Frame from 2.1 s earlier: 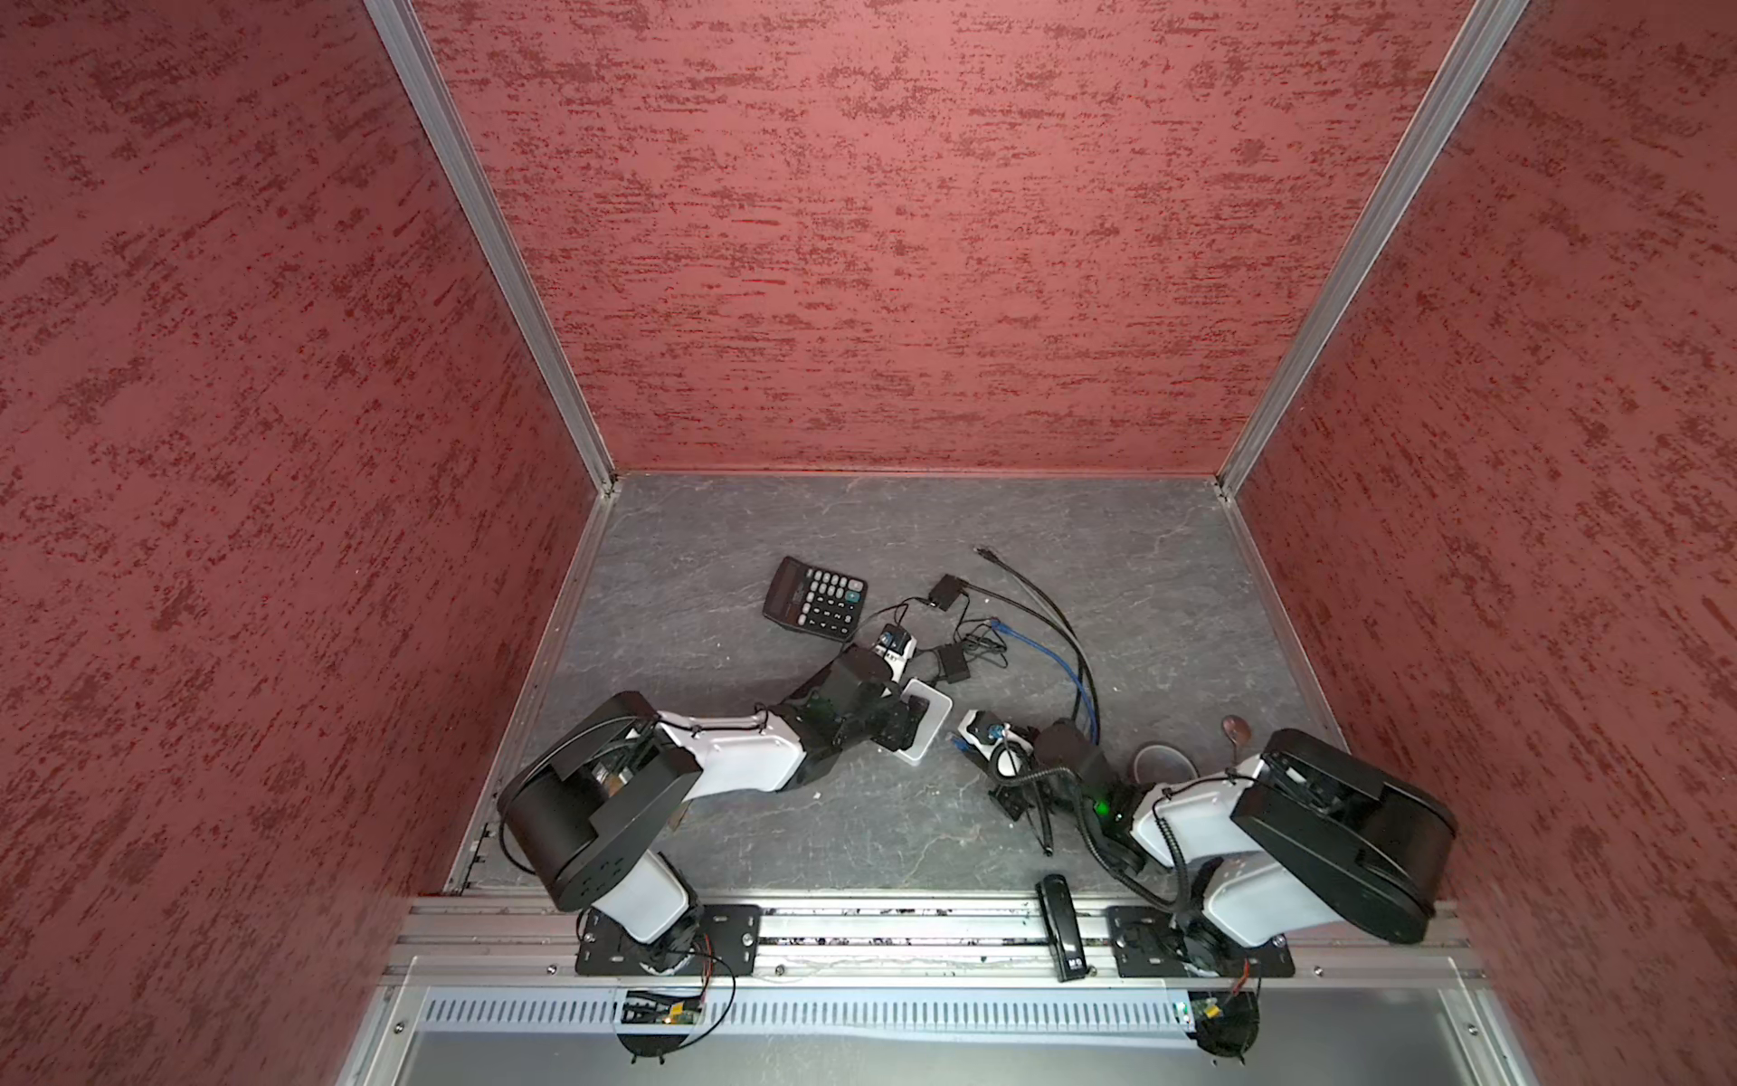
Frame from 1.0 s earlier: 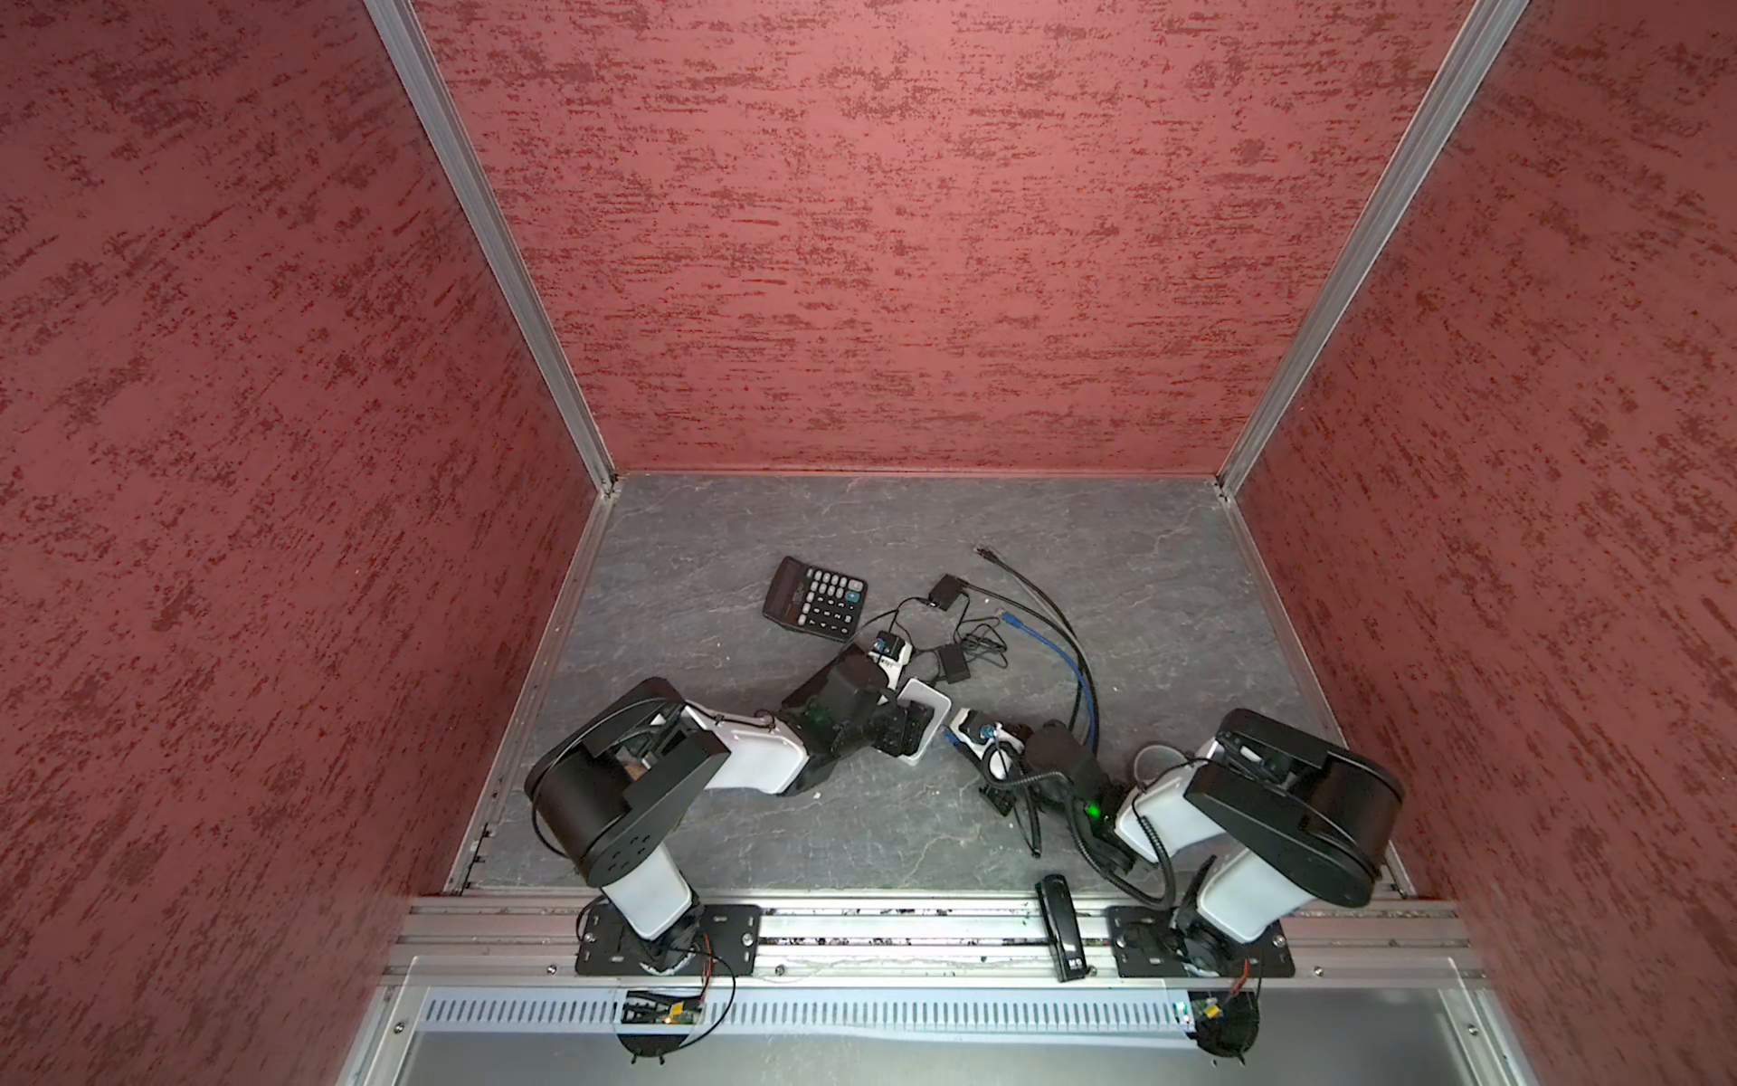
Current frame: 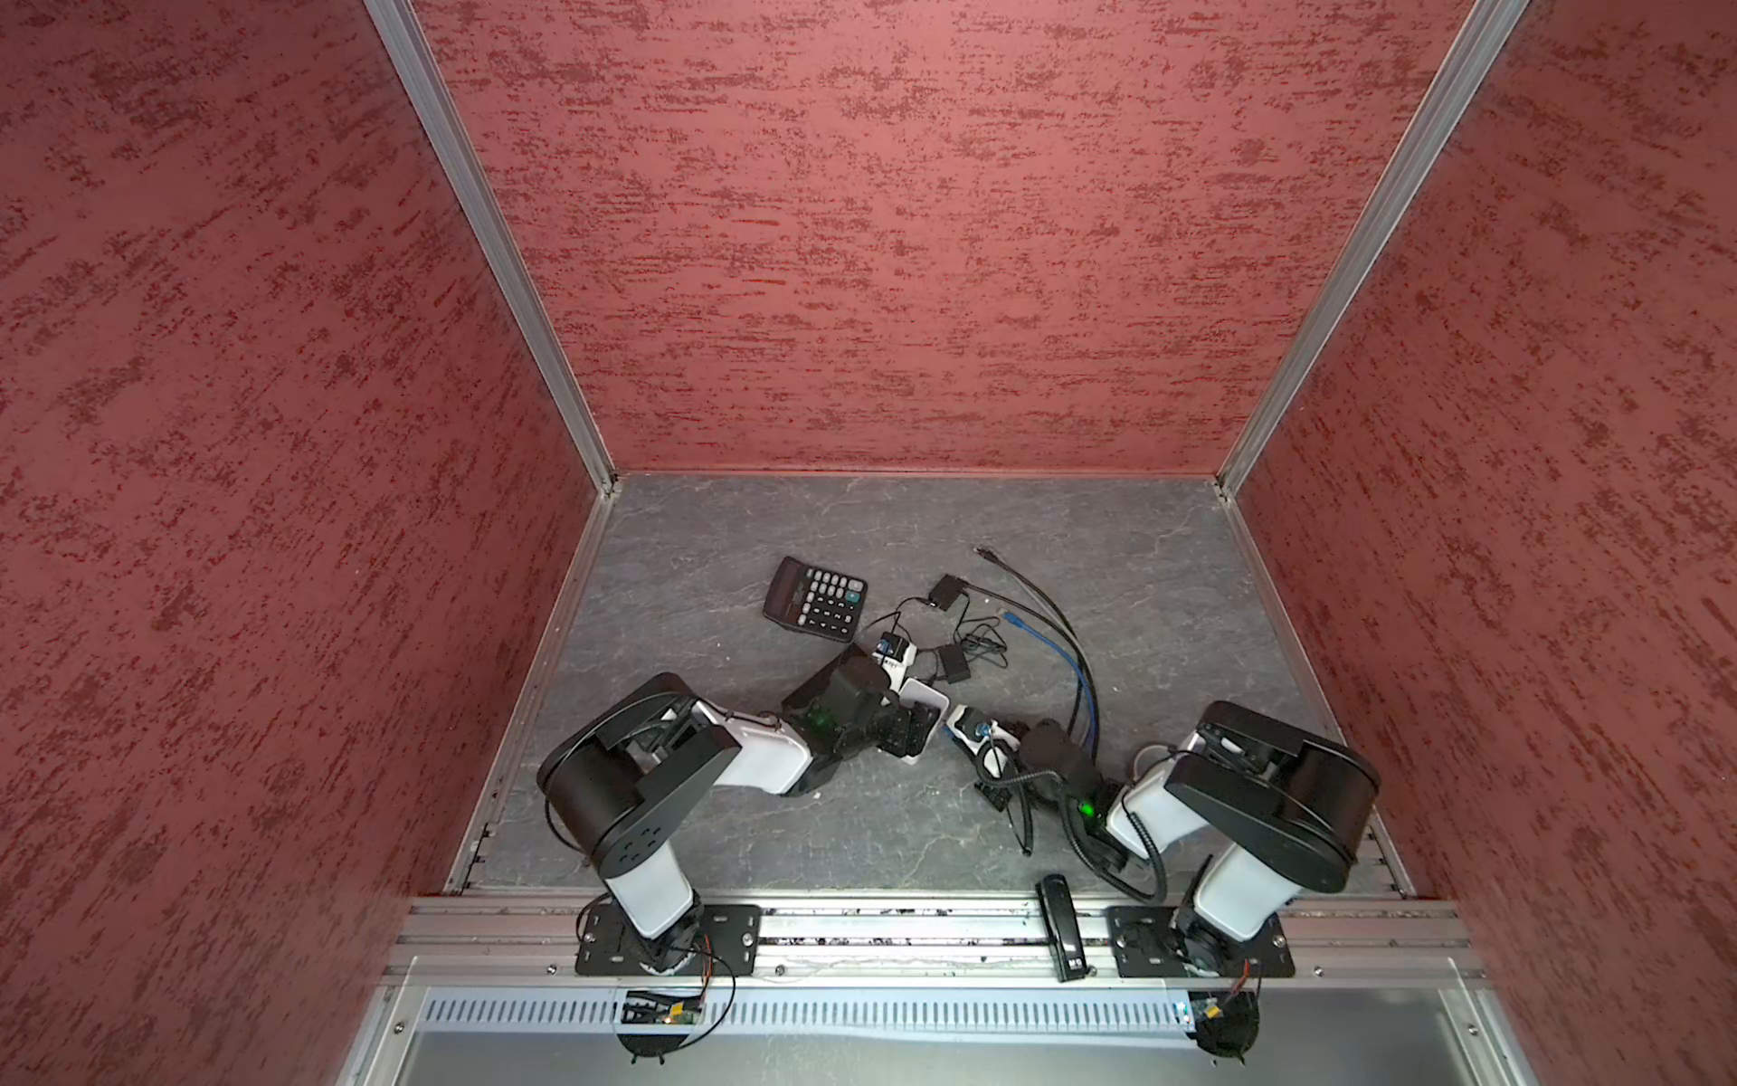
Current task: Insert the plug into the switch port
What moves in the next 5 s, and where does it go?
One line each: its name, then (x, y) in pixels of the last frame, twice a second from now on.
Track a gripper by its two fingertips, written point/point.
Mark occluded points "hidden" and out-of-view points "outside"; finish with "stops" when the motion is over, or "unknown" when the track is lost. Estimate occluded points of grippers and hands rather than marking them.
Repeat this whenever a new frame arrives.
robot's left gripper: (899, 697)/(938, 714) (900, 696)/(937, 713) (905, 694)/(940, 713) (903, 684)/(940, 701) (899, 687)/(936, 701) (899, 684)/(941, 701) (902, 677)/(950, 699) (901, 660)/(950, 681) (889, 655)/(939, 681) (900, 676)/(949, 708) (909, 677)/(957, 710)
robot's right gripper: (957, 738)/(961, 733) (952, 737)/(956, 731) (951, 736)/(954, 731) (947, 723)/(951, 718) (950, 723)/(954, 719) (954, 718)/(958, 714) (953, 723)/(960, 716) (948, 718)/(968, 697) (969, 653)/(991, 643) (1062, 676)/(1080, 678) (1086, 732)/(1100, 736)

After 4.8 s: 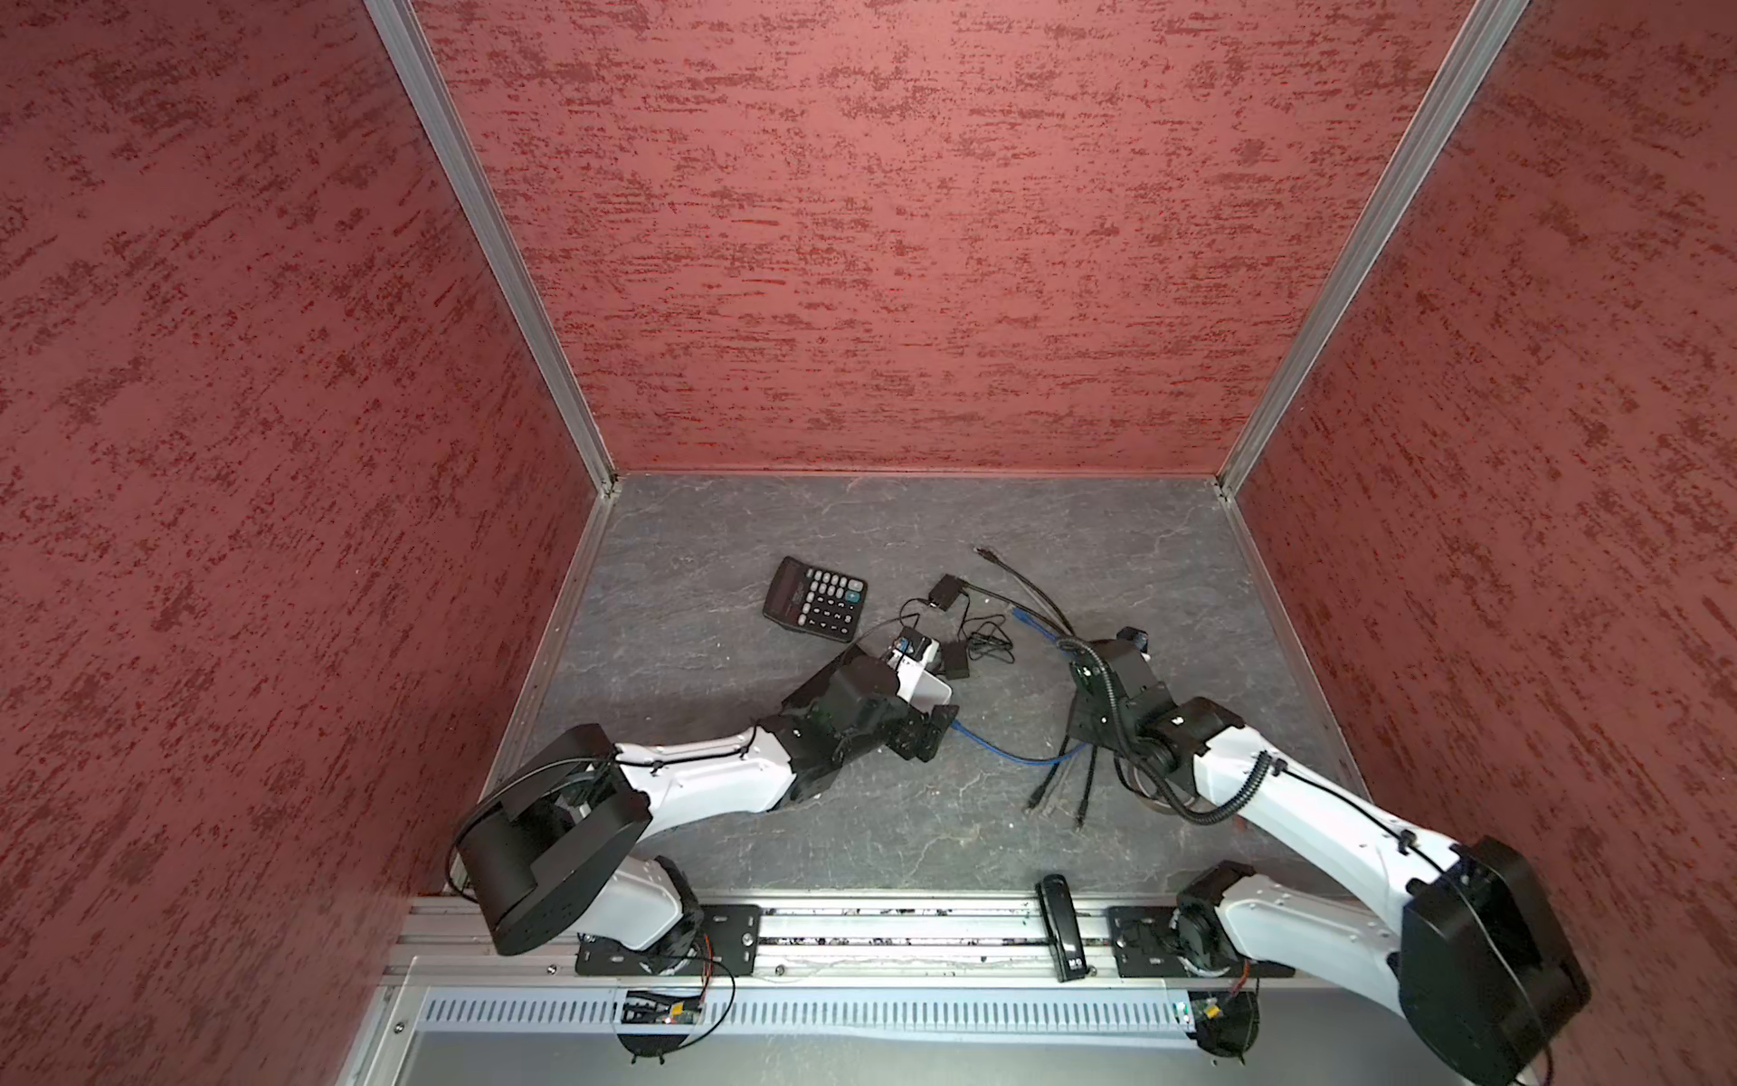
black ethernet cable: (1061, 684) (1061, 684) (1061, 684) (1058, 678) (1039, 653) (1019, 629) (1014, 621) (1011, 615) (1007, 609) (1009, 619) (1008, 632)
robot's left gripper: (907, 678)/(955, 710) (909, 678)/(957, 711) (910, 676)/(958, 709) (924, 687)/(969, 734) (983, 705)/(1018, 767) (1032, 713)/(1065, 773) (1035, 713)/(1055, 743) (1029, 707)/(1037, 717) (1022, 705)/(1027, 713) (995, 701)/(1000, 708) (961, 708)/(966, 715)
robot's right gripper: (1081, 709)/(1097, 713) (1089, 748)/(1104, 753) (1090, 753)/(1095, 754) (1094, 733)/(1095, 733) (1074, 688)/(1076, 689) (1061, 673)/(1062, 673) (1055, 666)/(1057, 666) (1053, 655)/(1055, 656) (1048, 655)/(1049, 655) (1030, 655)/(1043, 651) (1021, 676)/(1035, 659)

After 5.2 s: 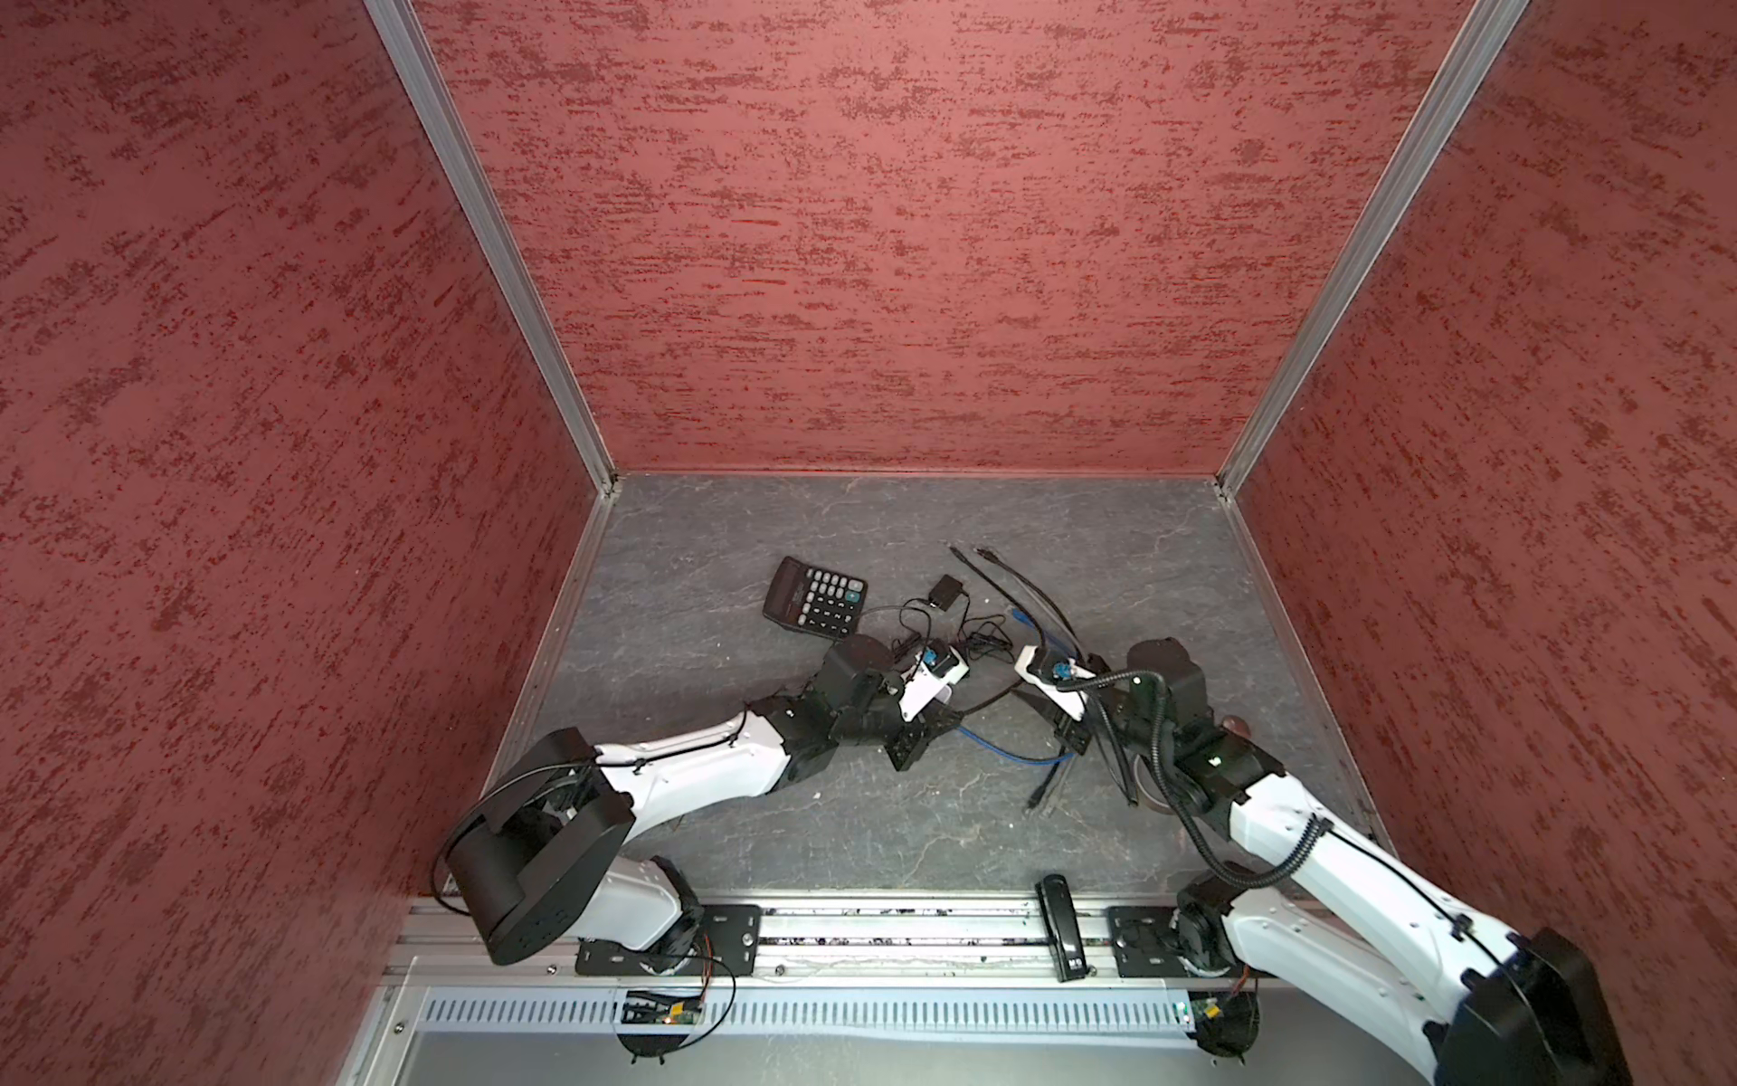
black ethernet cable: (1007, 638) (1007, 643) (1013, 646) (1015, 646) (1024, 656) (1035, 667) (1045, 679) (1048, 692) stops
robot's left gripper: (953, 714)/(957, 722) (952, 708)/(956, 715) (958, 713)/(963, 719) (962, 713)/(966, 719) (959, 713)/(964, 720) (916, 655)/(951, 686) (878, 643)/(921, 665) (880, 683)/(925, 700) (884, 689)/(927, 703) stops
robot's right gripper: (1012, 689)/(1022, 668) (991, 731)/(994, 708) (977, 723)/(980, 698) (964, 726)/(965, 712) (961, 720)/(962, 713) (964, 726)/(965, 720) (966, 728)/(969, 722) (963, 760)/(967, 755) (951, 766)/(955, 761) (940, 759)/(944, 755) (941, 755)/(944, 752)

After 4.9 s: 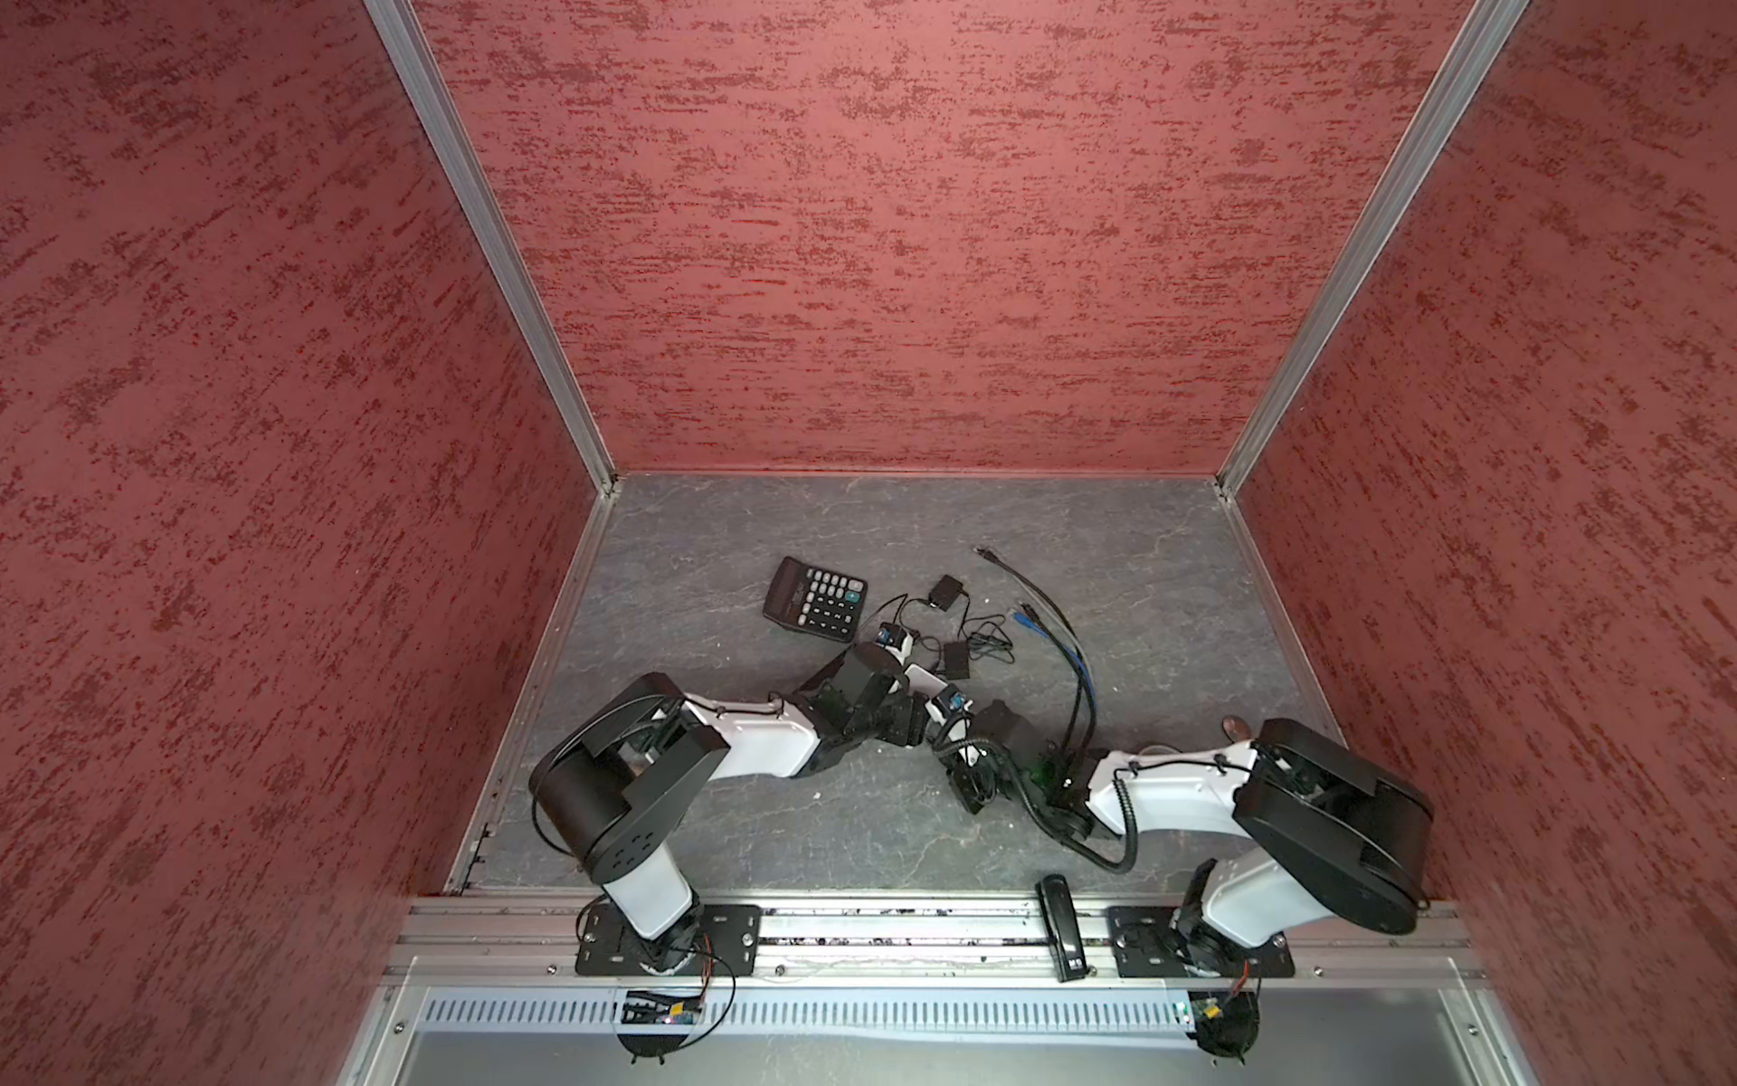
white network switch: (912, 703) (912, 703) (913, 702) (915, 701) (915, 697) (914, 695) (912, 692) (925, 698) (931, 692) (955, 673) (923, 616)
black power adapter: (953, 660) (954, 660) (956, 660) (958, 660) (958, 660) (955, 660) (953, 660) (964, 660) (969, 657) (996, 652) hidden
robot's left gripper: (890, 697)/(932, 709) (891, 697)/(932, 708) (894, 699)/(934, 710) (893, 696)/(931, 706) (892, 692)/(930, 701) (895, 687)/(931, 697) (893, 687)/(929, 695) (903, 692)/(946, 704) (907, 656)/(961, 671) (869, 636)/(927, 646) (853, 656)/(912, 664)
robot's right gripper: (941, 755)/(944, 751) (936, 759)/(940, 755) (941, 755)/(945, 751) (938, 751)/(942, 747) (935, 746)/(938, 742) (932, 740)/(936, 736) (933, 740)/(936, 735) (946, 746)/(950, 741) (952, 733)/(956, 729) (969, 720)/(973, 717) (937, 657)/(941, 654)

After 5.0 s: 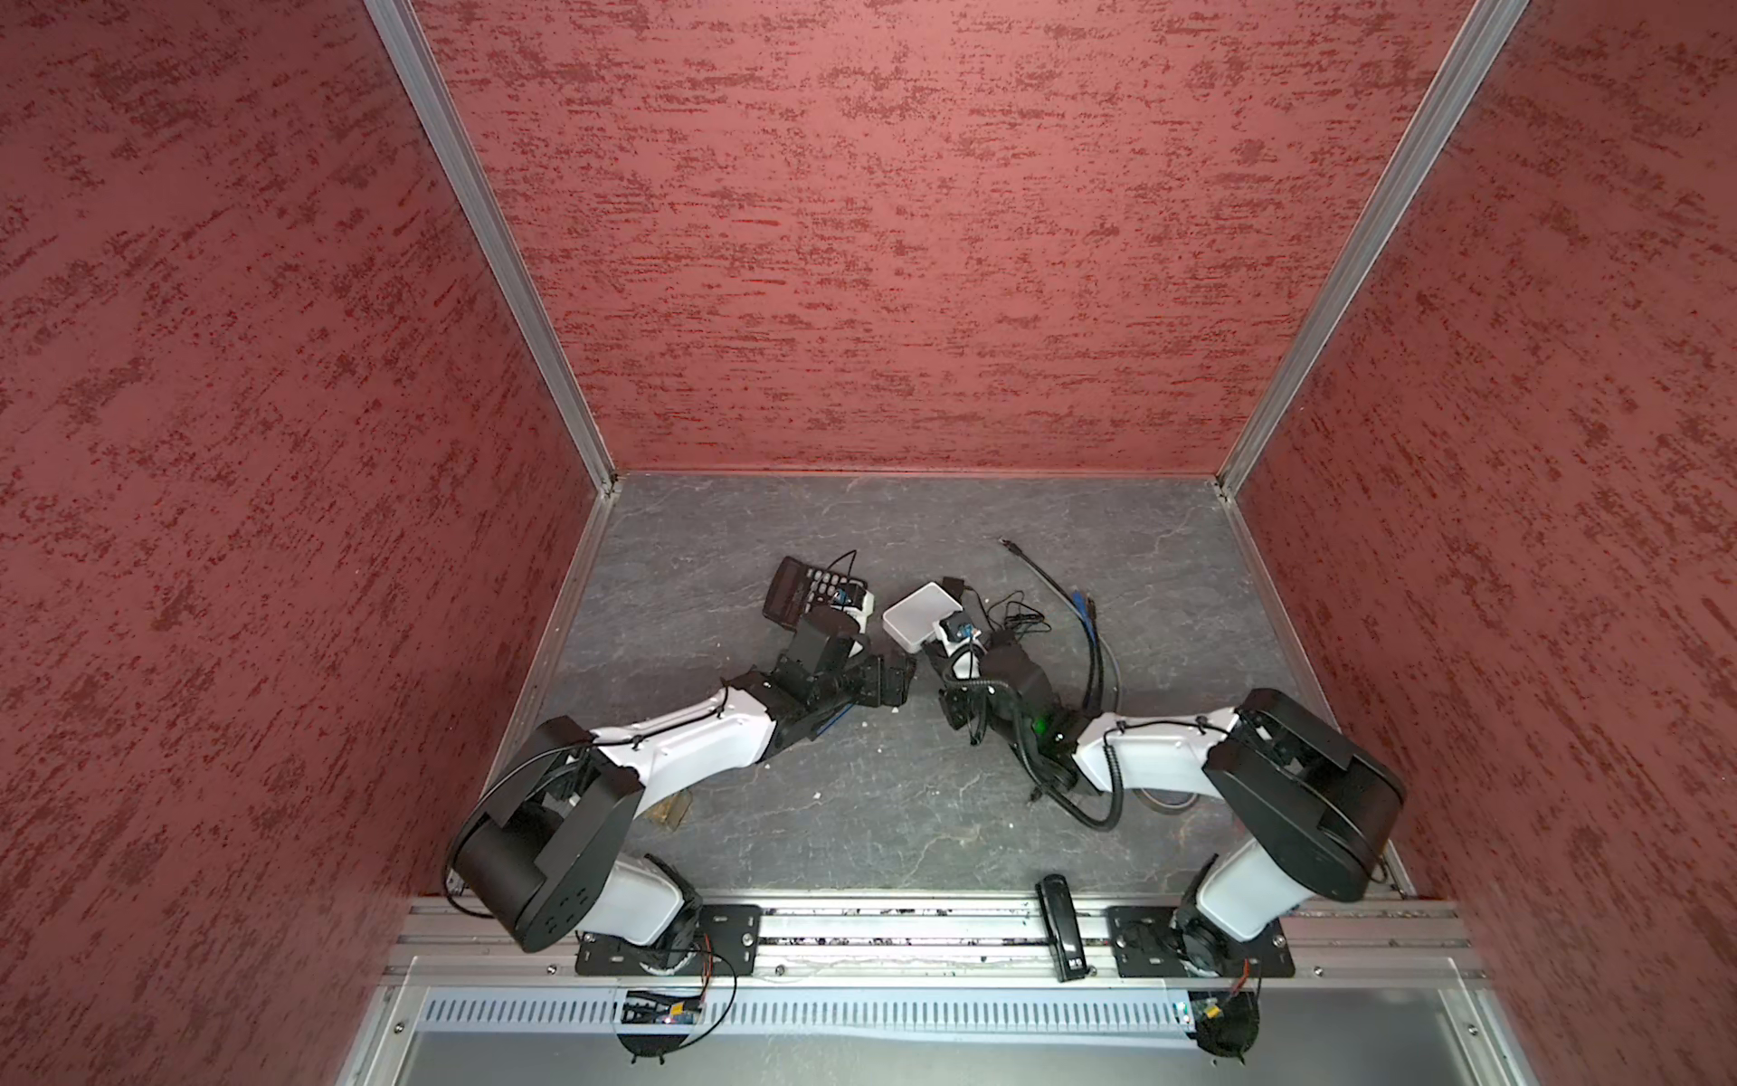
white network switch: (923, 616) (901, 605) (911, 609) (924, 606) (934, 637) (948, 660) (976, 645) (996, 636) stops
blue ethernet cable: (1045, 671) (1037, 665) (1041, 667) (1047, 666) (1057, 678) (1069, 690) (1085, 690) (1098, 692) stops
black ethernet cable: (1042, 681) (1031, 671) (1037, 673) (1046, 672) (1057, 689) (1069, 706) (1086, 713) (1102, 719) stops
black power adapter: hidden hidden hidden hidden hidden (1012, 652) hidden hidden hidden hidden (1064, 665)
robot's left gripper: (854, 656)/(912, 664) (838, 658)/(897, 666) (835, 659)/(895, 665) (834, 660)/(894, 666) (829, 674)/(888, 679) stops
robot's right gripper: (937, 658)/(941, 655) (914, 636)/(919, 633) (922, 639)/(927, 637) (942, 633)/(947, 630) (955, 688)/(959, 684) (962, 715)/(966, 713) (986, 694)/(991, 692) (1002, 683)/(1007, 683) (996, 694)/(1014, 691) (974, 616)/(992, 611) (974, 606)/(991, 601)

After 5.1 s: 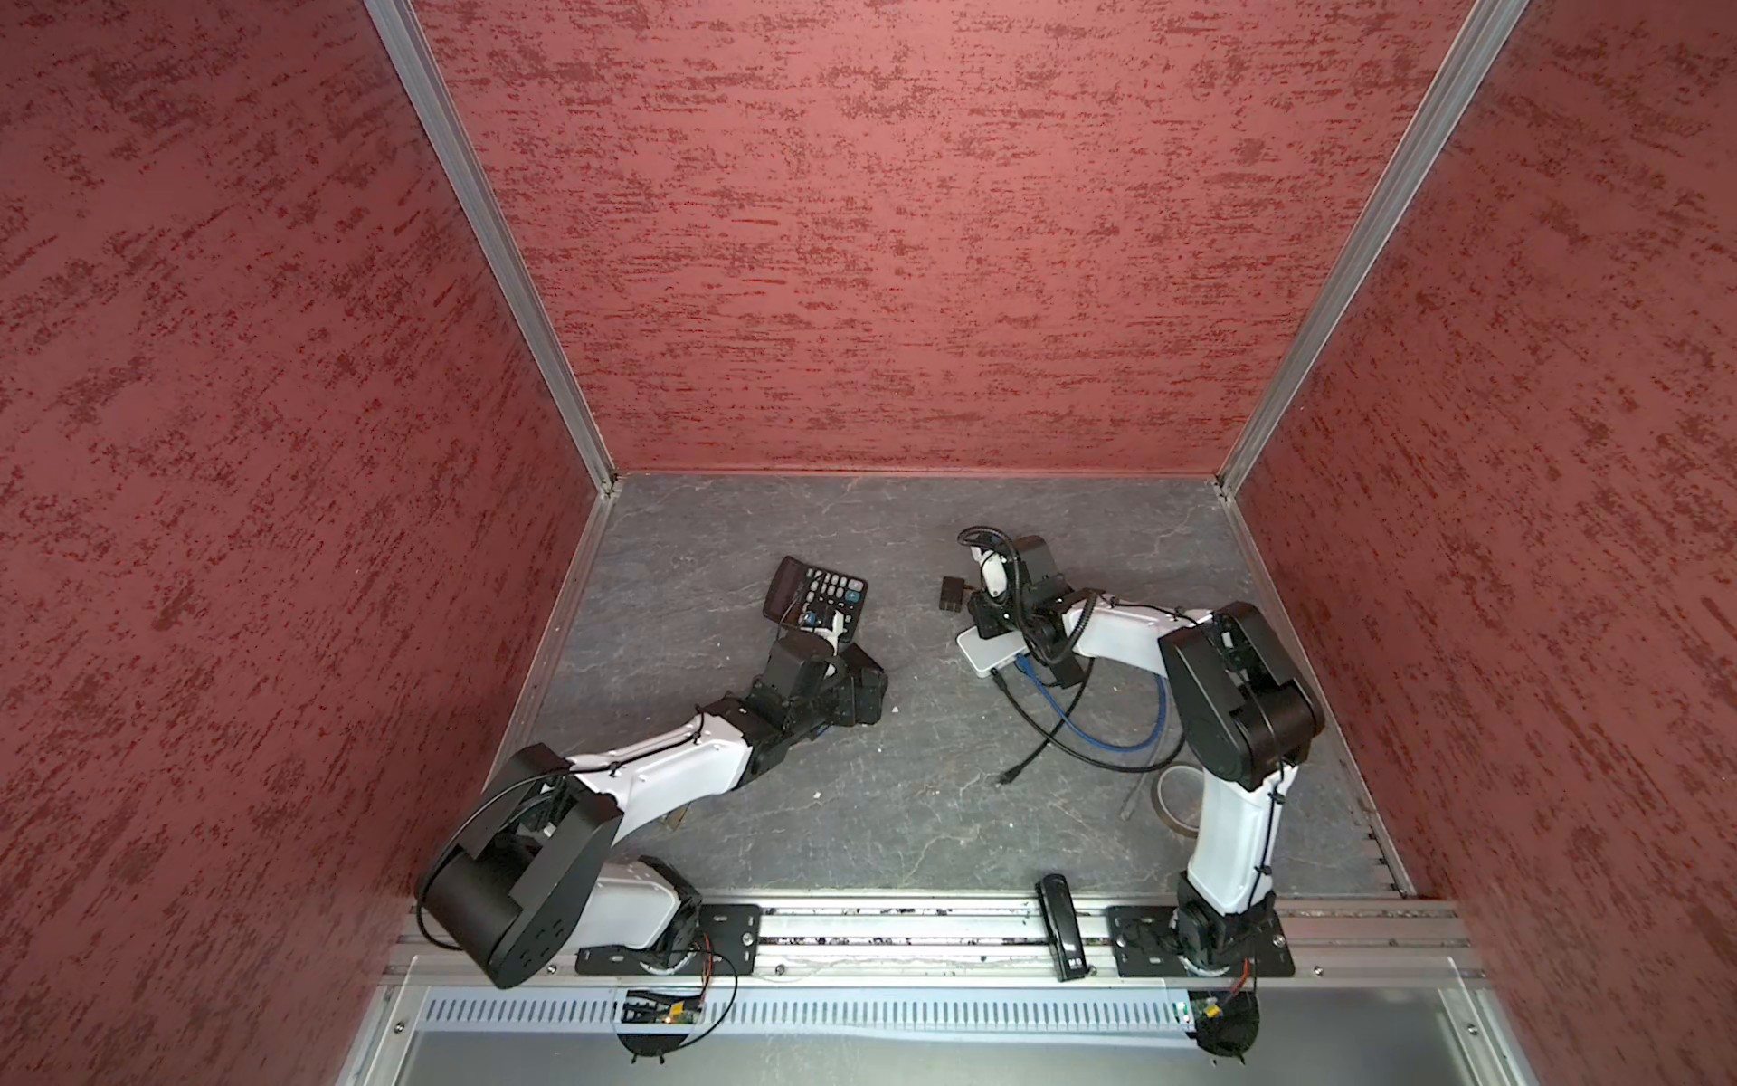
black power adapter: (950, 592) (950, 590) (941, 576) (928, 559) (916, 541) (920, 555) (925, 572) stops
robot's left gripper: (825, 676)/(884, 681) (825, 676)/(884, 681) (829, 672)/(888, 678) (849, 645)/(907, 651) (911, 624)/(967, 644) (904, 620)/(961, 638) (895, 626)/(953, 644) (879, 632)/(938, 649) (870, 636)/(929, 652) stops
robot's right gripper: (975, 604)/(991, 599) (979, 591)/(982, 590) (966, 578)/(966, 578) (954, 536)/(954, 536) (942, 526)/(942, 526) (942, 566)/(942, 566) (951, 562)/(968, 556) (1026, 586)/(1044, 584) (1031, 603)/(1040, 602) stops

